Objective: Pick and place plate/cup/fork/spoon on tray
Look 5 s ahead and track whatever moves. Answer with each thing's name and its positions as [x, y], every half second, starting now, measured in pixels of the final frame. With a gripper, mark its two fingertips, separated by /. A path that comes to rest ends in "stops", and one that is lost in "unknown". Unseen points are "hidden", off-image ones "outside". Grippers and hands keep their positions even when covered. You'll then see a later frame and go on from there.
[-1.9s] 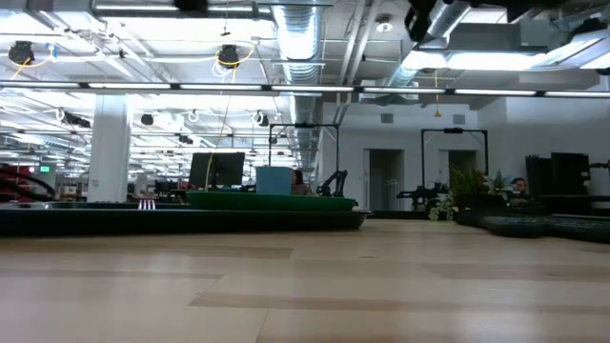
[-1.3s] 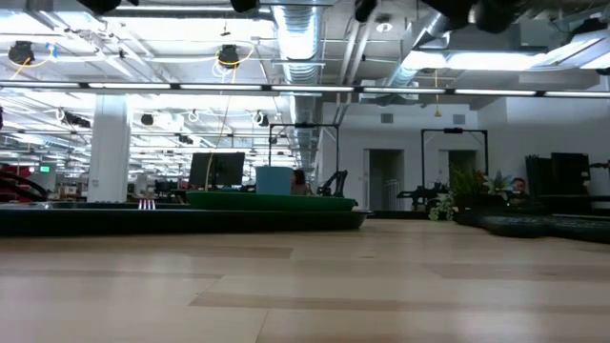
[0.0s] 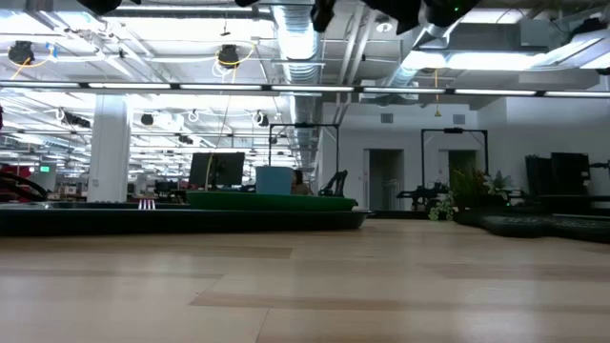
metal spoon: hidden hidden hidden hidden hidden [305, 27] [264, 61] [173, 94] [138, 127] [119, 161] [100, 194]
robot's left gripper: outside outside outside outside [291, 36]/[297, 9] [289, 34]/[290, 31] [275, 63]/[275, 63] [170, 96]/[170, 96] [121, 164]/[121, 164] [108, 193]/[108, 193] [105, 208]/[105, 208]
robot's right gripper: outside outside outside outside [292, 7]/[292, 7] [293, 18]/[293, 21] [310, 25]/[312, 46] [366, 31]/[368, 51] [392, 25]/[393, 44] [389, 32]/[392, 49] [388, 37]/[393, 52]

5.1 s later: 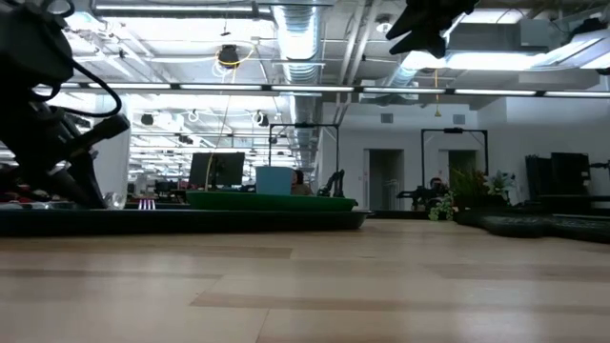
metal spoon: [96, 201] [88, 204] stops
robot's left gripper: [104, 209]/[104, 209] [92, 218]/[107, 211] [88, 214]/[114, 201] [141, 143]/[163, 128] [155, 15]/outside [146, 64]/[150, 46] [156, 101]/[159, 84] [157, 110]/[159, 95] [157, 108]/[159, 92] [159, 103]/[160, 90] [159, 103]/[159, 91]
robot's right gripper: [388, 38]/[393, 53] [389, 38]/[393, 52] [386, 34]/[390, 49] [396, 8]/[396, 21] outside/[418, 13] [462, 15]/[455, 33] [473, 63]/[463, 80] [473, 69]/[463, 86] [473, 67]/[461, 85] [464, 118]/[463, 126] [487, 84]/[474, 100]

